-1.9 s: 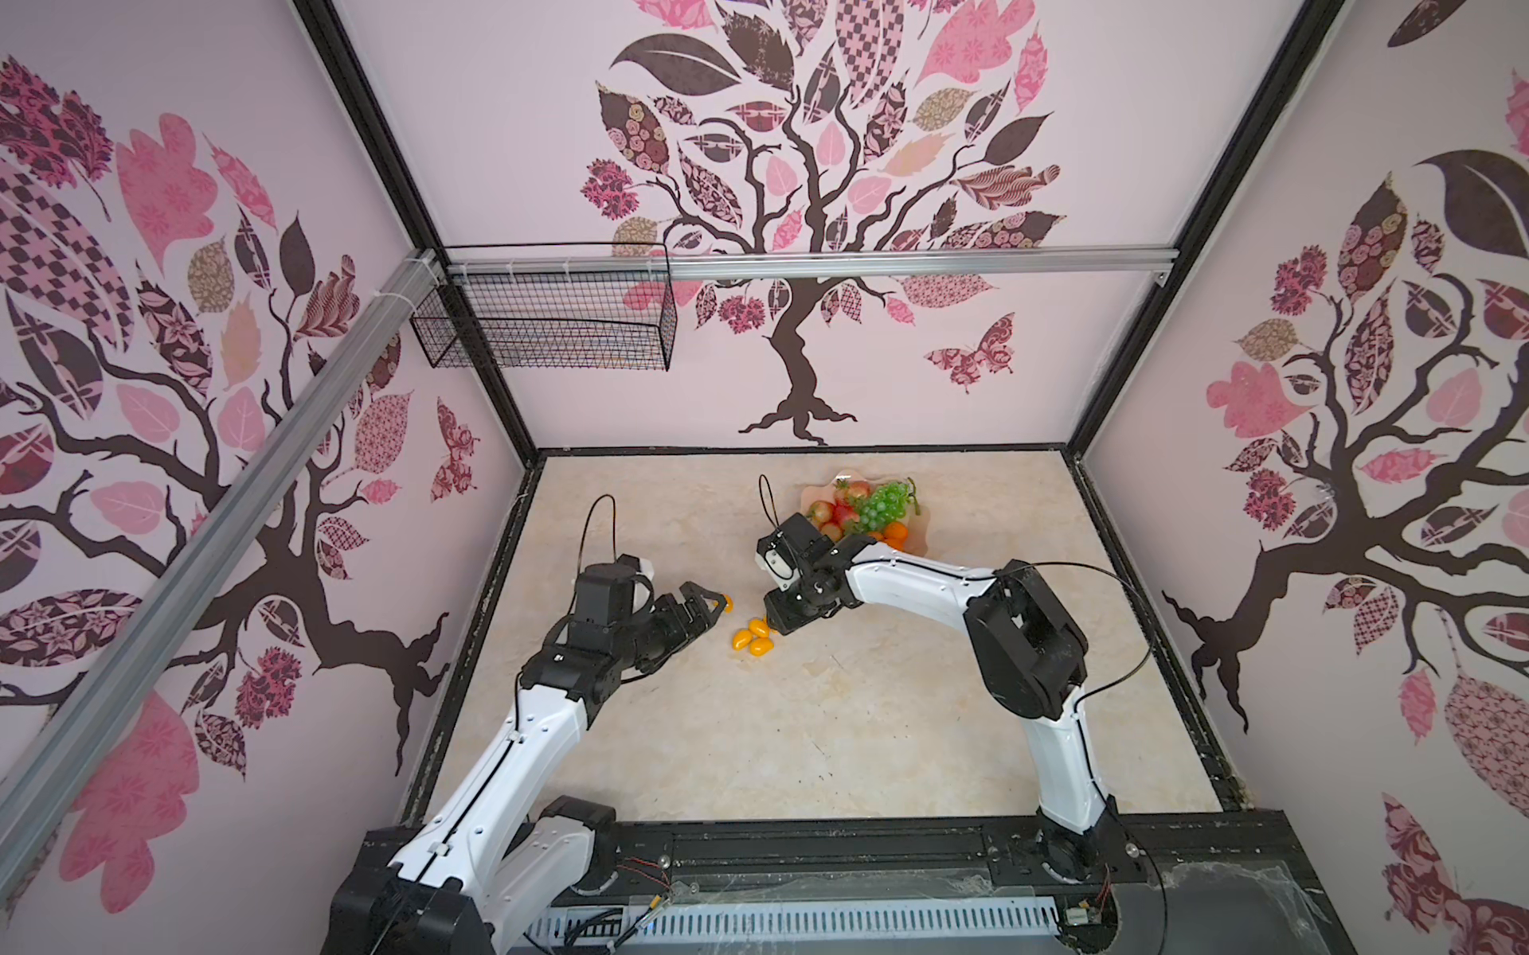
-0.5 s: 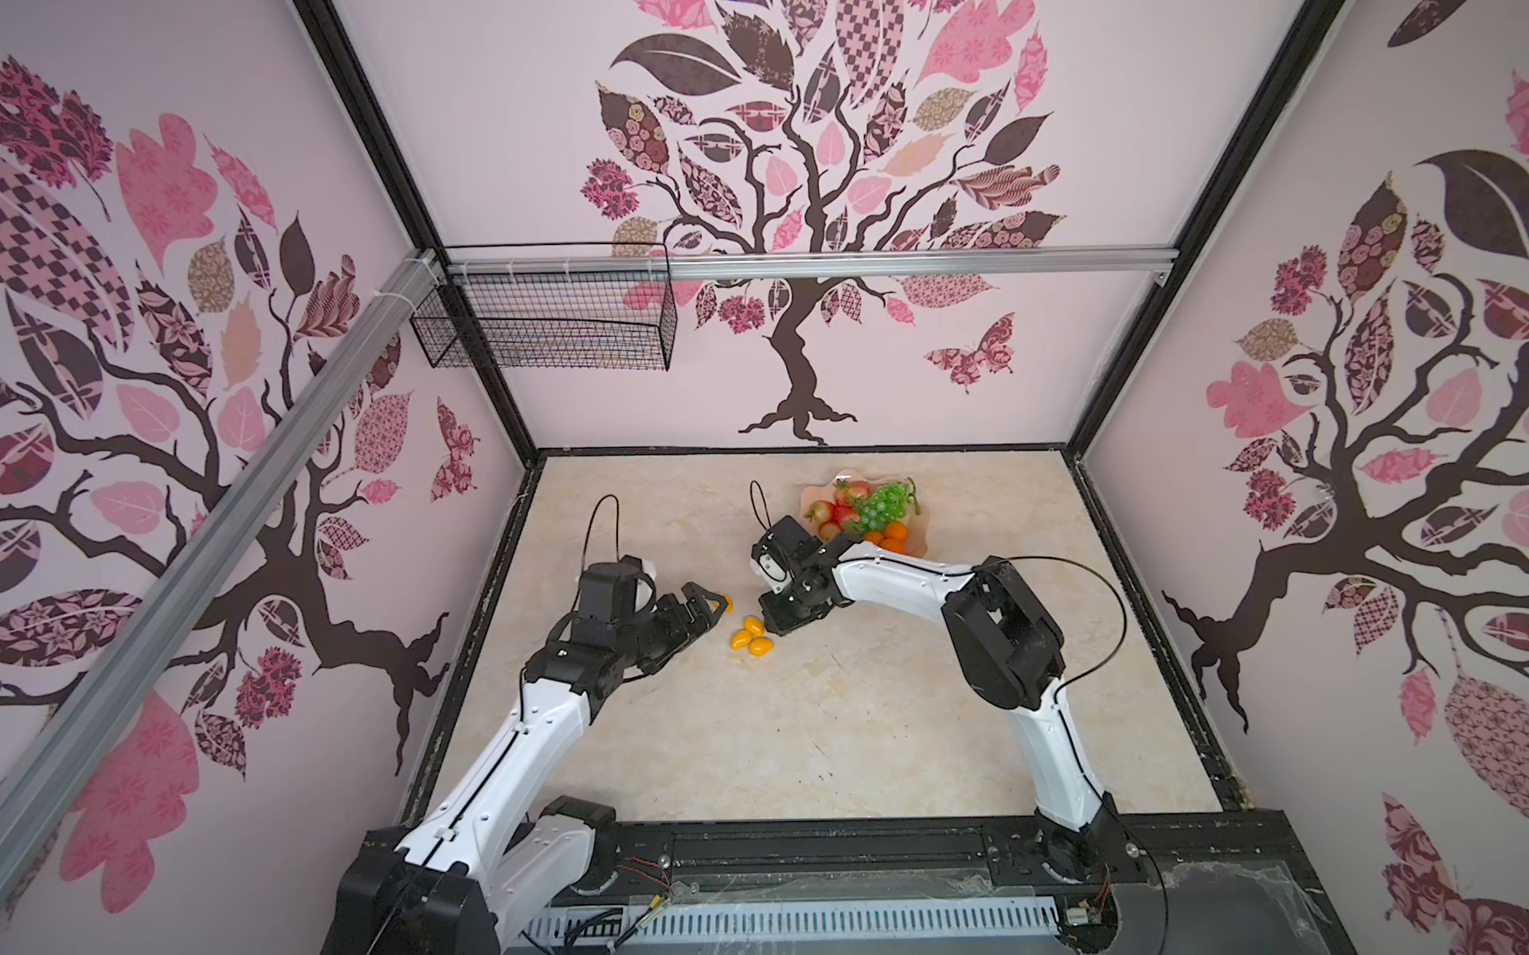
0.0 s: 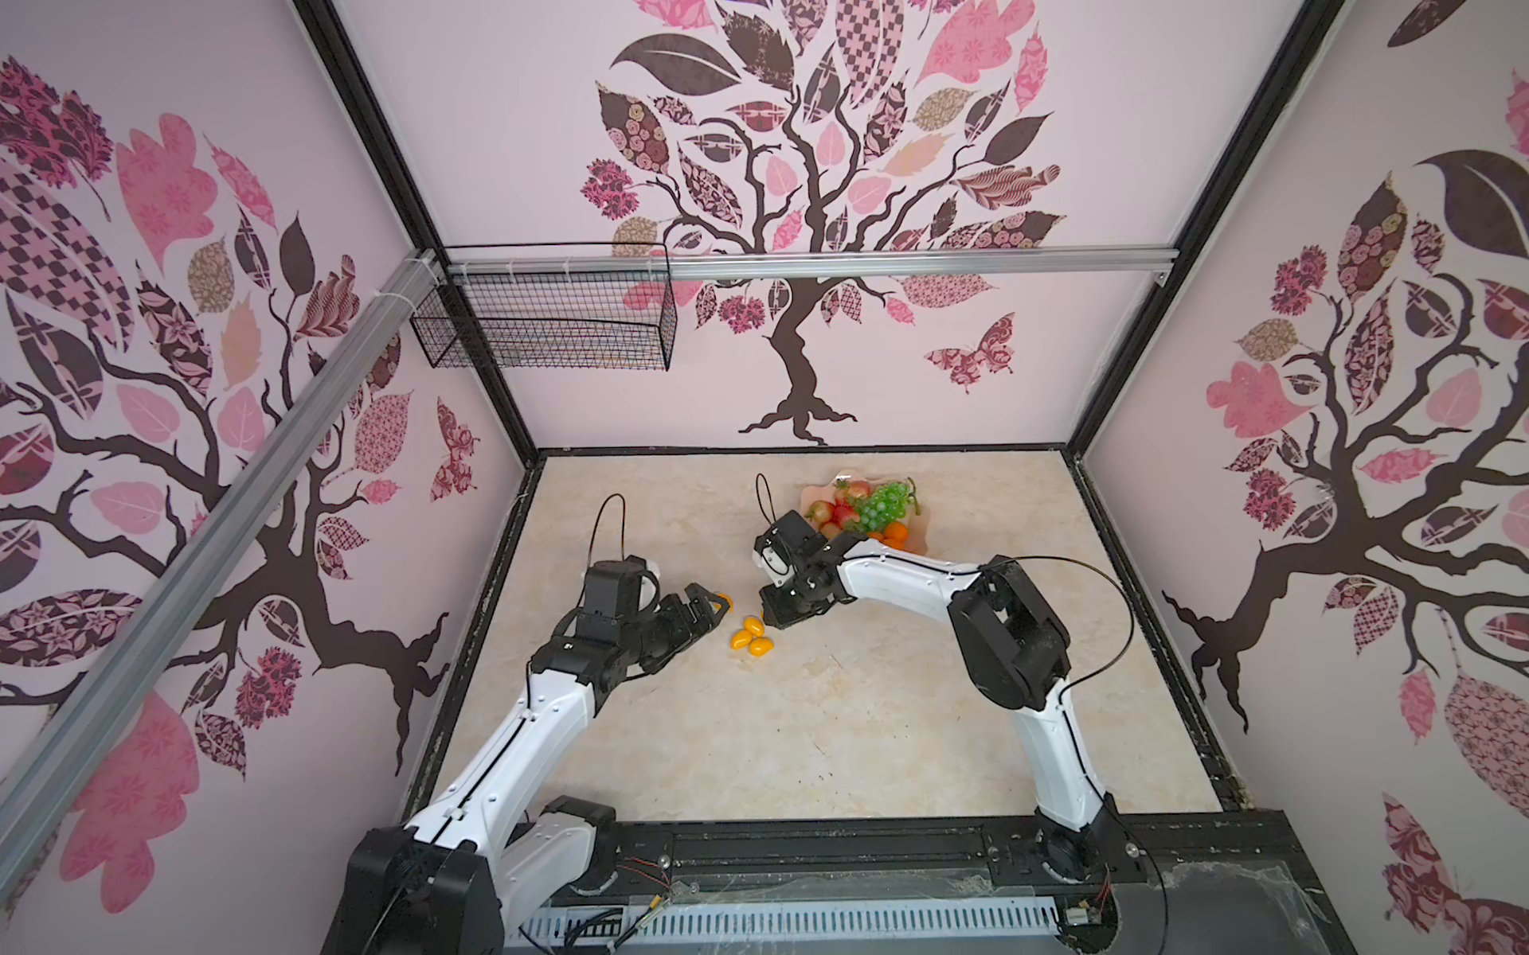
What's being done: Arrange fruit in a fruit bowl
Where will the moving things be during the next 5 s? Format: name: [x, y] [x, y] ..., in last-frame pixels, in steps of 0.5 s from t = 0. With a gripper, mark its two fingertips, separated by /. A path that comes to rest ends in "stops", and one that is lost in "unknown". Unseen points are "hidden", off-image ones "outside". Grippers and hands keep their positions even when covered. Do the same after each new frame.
robot's left gripper: [686, 637]/[727, 605] [720, 612]/[763, 585] [746, 590]/[789, 567] [749, 592]/[792, 568] [750, 592]/[793, 568] [747, 594]/[791, 571] [682, 584]/[724, 555] [637, 611]/[673, 572] stops
robot's right gripper: [767, 620]/[777, 616] [807, 568]/[817, 566] [836, 541]/[847, 541] [833, 545]/[843, 545] [833, 554]/[845, 554] [832, 550]/[849, 550] [792, 555]/[813, 549] [724, 585]/[744, 575] [713, 602]/[732, 591] stops

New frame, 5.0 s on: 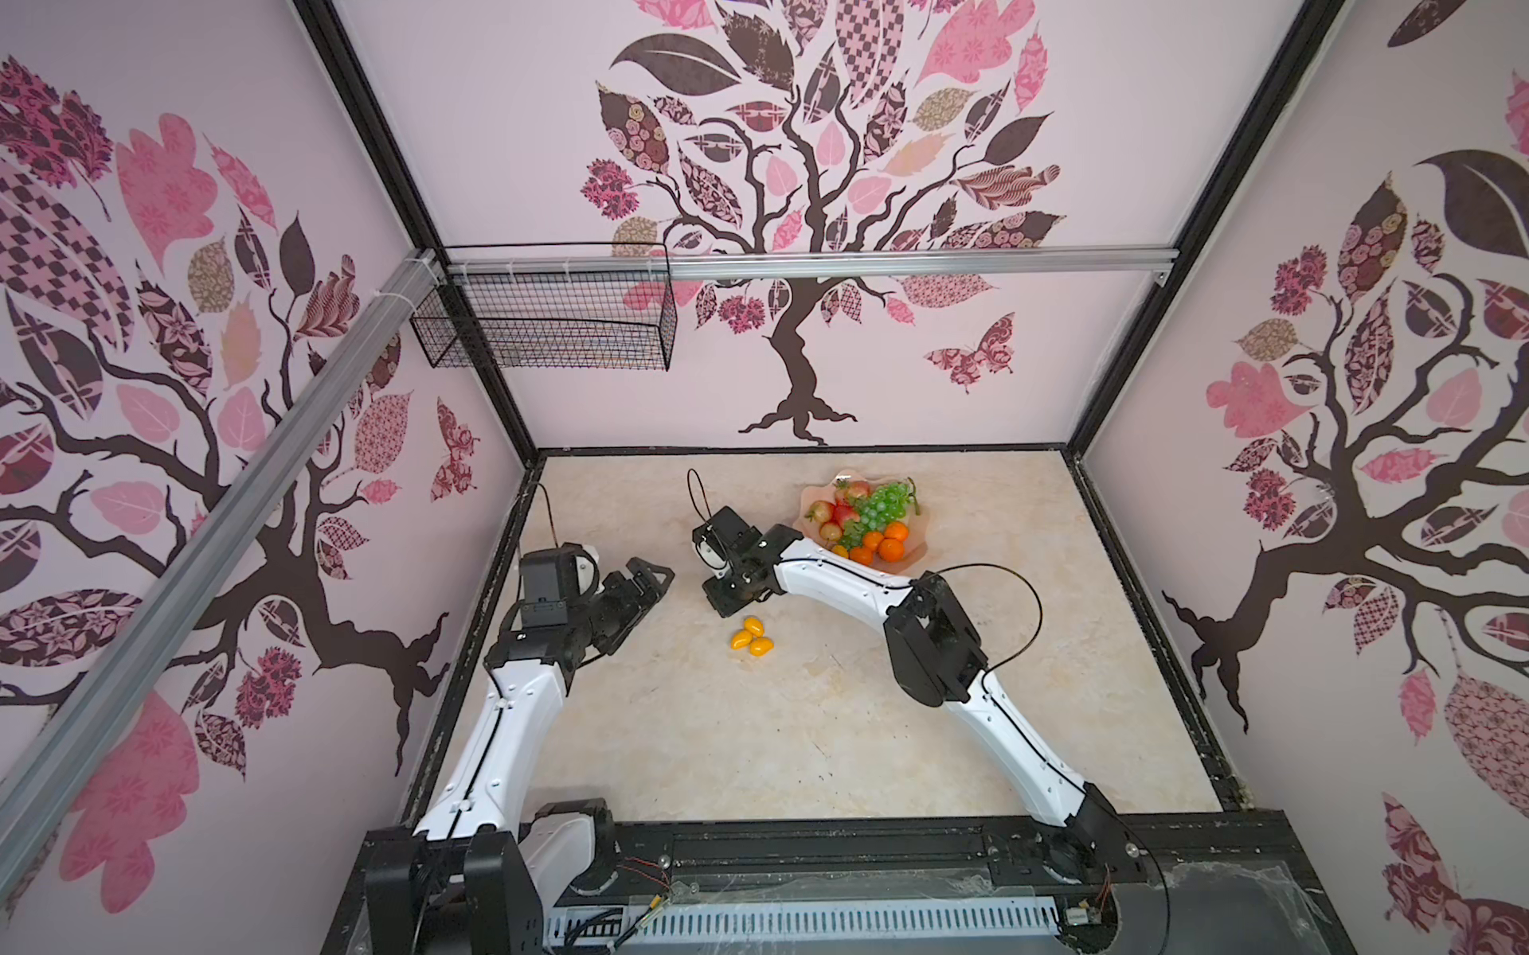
robot's left gripper: [638, 614]/[672, 574] [644, 613]/[678, 575] [689, 609]/[729, 578] [739, 585]/[782, 562] [755, 569]/[798, 546] [757, 569]/[799, 546] [757, 571]/[800, 547] [750, 574]/[795, 552] [696, 576]/[744, 552] [663, 636]/[712, 607] [651, 647]/[691, 610]
robot's right gripper: [714, 605]/[725, 598] [719, 605]/[729, 599] [773, 564]/[784, 560] [833, 552]/[844, 551] [833, 530]/[844, 529] [827, 547]/[839, 545] [823, 547]/[837, 546] [827, 549]/[850, 546] [795, 567]/[843, 547] [754, 610]/[789, 592] [747, 625]/[770, 615]

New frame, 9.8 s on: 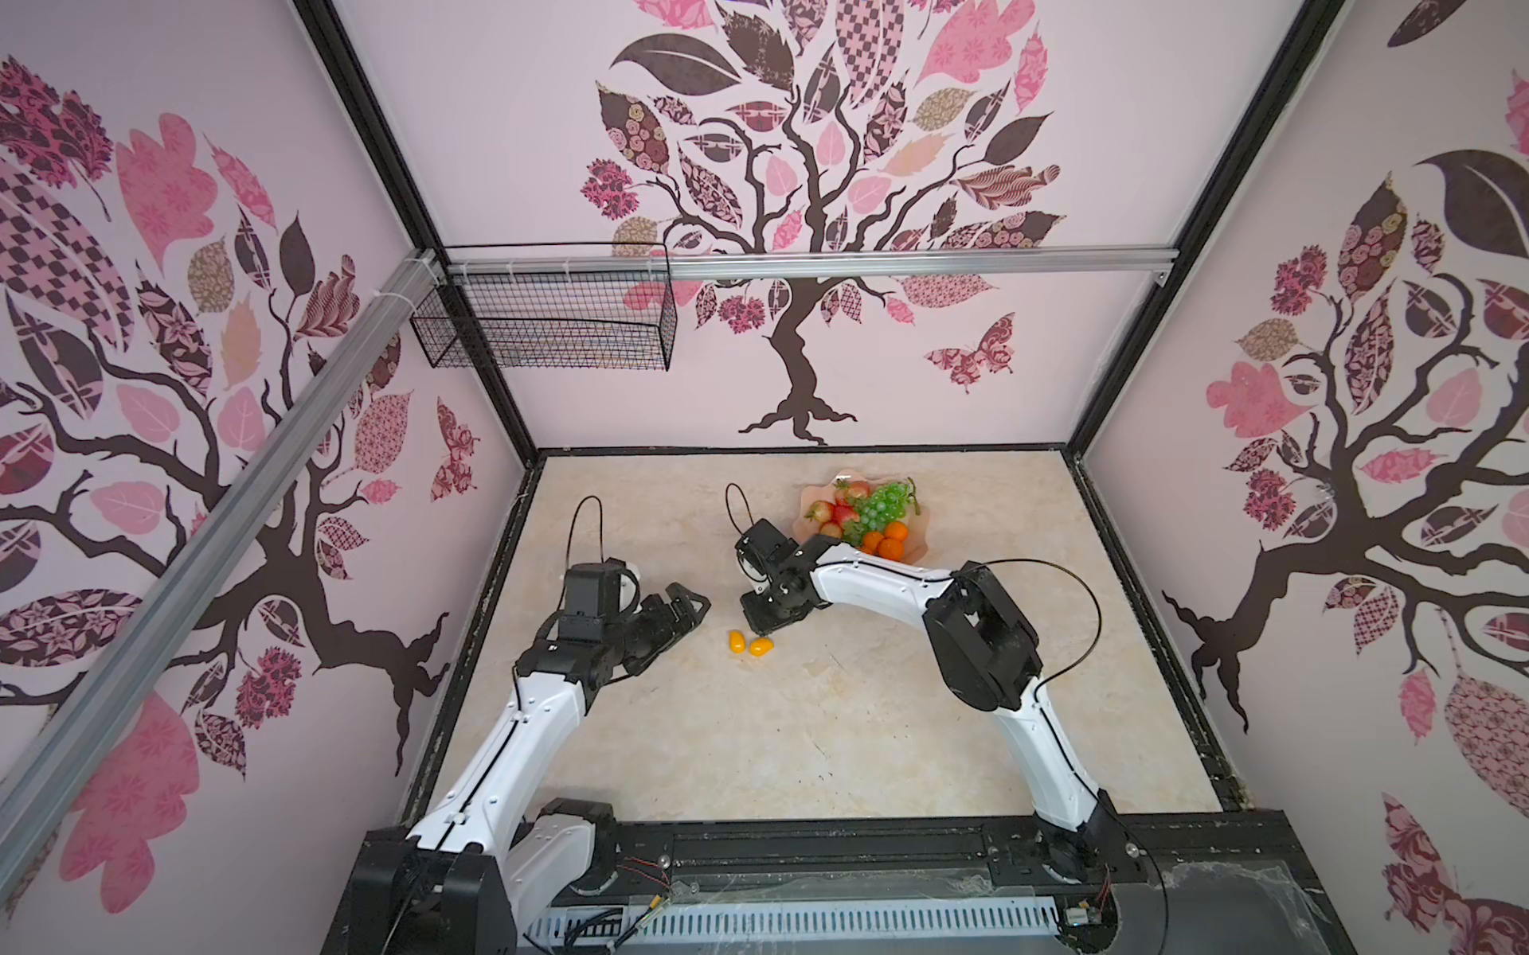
robot's left gripper: [669, 638]/[709, 604] [668, 637]/[708, 603] [672, 637]/[713, 603] [714, 604]/[756, 576] [755, 601]/[800, 578] [756, 600]/[800, 577] [749, 596]/[795, 575] [712, 582]/[764, 564] [644, 615]/[698, 588] [608, 648]/[653, 609] [625, 654]/[665, 613]
robot's right gripper: [752, 626]/[768, 620] [754, 626]/[766, 621] [754, 616]/[765, 612] [814, 561]/[825, 560] [839, 552]/[851, 551] [840, 553]/[857, 553] [834, 559]/[881, 555] [846, 543]/[897, 538] [755, 610]/[804, 584] [719, 637]/[770, 615] [712, 635]/[749, 621]

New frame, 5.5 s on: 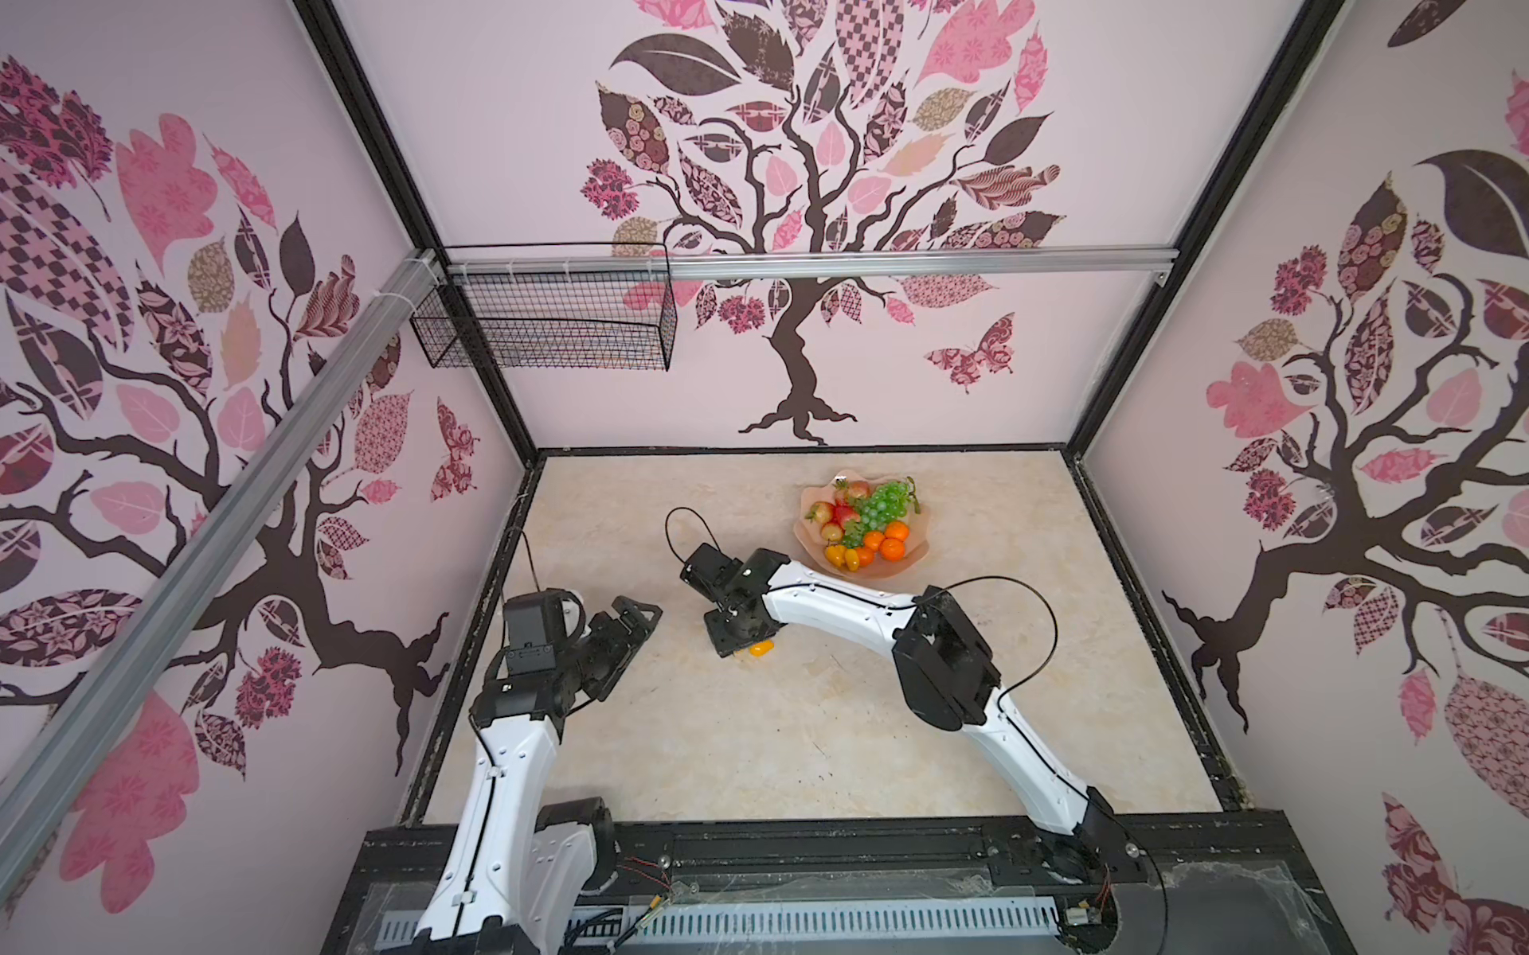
robot's left gripper: [628, 657]/[660, 612] [635, 650]/[660, 604] [635, 648]/[660, 603] [637, 647]/[661, 602] [670, 647]/[702, 608] [723, 612]/[763, 584] [747, 595]/[789, 570] [747, 591]/[790, 566] stops
robot's right gripper: [723, 643]/[749, 633] [726, 644]/[745, 636] [730, 642]/[745, 636] [732, 641]/[744, 636] [766, 589]/[779, 587] [834, 553]/[847, 553] [855, 544]/[868, 546] [828, 524]/[840, 525] [814, 542]/[827, 542] stops

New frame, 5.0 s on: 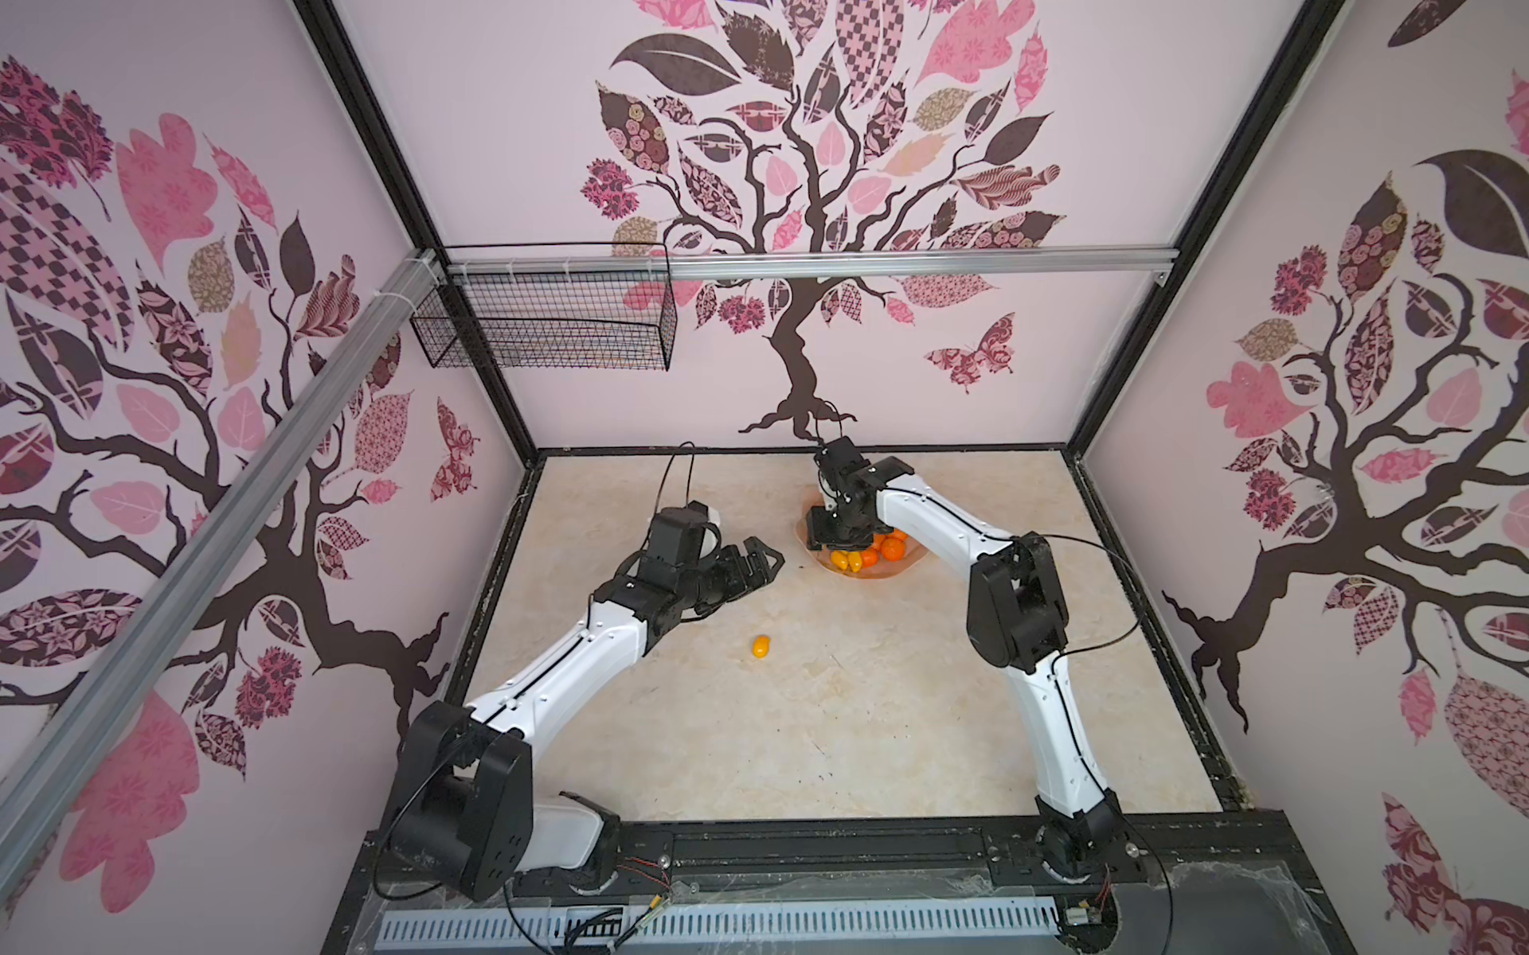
robot's left gripper: [738, 584]/[782, 560] [704, 602]/[751, 580] [671, 650]/[715, 619] [655, 667]/[687, 625] [659, 665]/[690, 624] [659, 663]/[691, 623] [659, 663]/[691, 622] [668, 650]/[701, 612] [717, 610]/[755, 581] [734, 594]/[774, 567] [733, 593]/[773, 567]
robot's right gripper: [809, 545]/[836, 546] [803, 565]/[833, 561] [765, 627]/[793, 619] [745, 643]/[772, 634] [752, 647]/[776, 639] [755, 648]/[774, 641] [757, 650]/[772, 644] [762, 631]/[776, 627] [817, 550]/[830, 549] stops

